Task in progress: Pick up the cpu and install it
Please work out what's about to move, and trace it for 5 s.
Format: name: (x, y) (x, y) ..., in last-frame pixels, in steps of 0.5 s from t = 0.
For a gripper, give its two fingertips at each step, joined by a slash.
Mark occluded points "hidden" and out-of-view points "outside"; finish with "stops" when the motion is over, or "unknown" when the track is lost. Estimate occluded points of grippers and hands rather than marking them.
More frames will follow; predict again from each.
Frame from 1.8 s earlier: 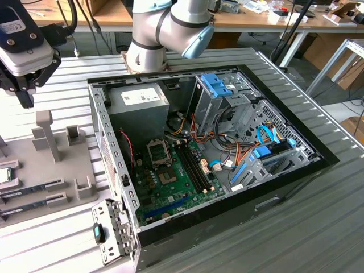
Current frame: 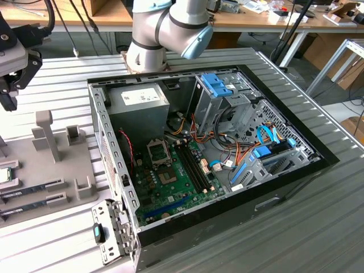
gripper: (13, 108)/(13, 108) (10, 109)/(9, 109) (6, 109)/(6, 109) (3, 110)/(3, 110) (1, 110)/(1, 110) (0, 111)/outside (1, 112)/(0, 112) (1, 113)/(1, 113) stops

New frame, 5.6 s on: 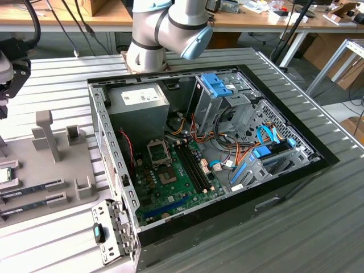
gripper: (3, 116)/(2, 116) (3, 116)/(3, 117) (3, 117)/(3, 117) (3, 118)/(3, 118) (3, 118)/(3, 118) (3, 119)/(2, 119) (3, 120)/(2, 120) (3, 120)/(2, 120) (2, 121)/(2, 121) (0, 122)/outside outside

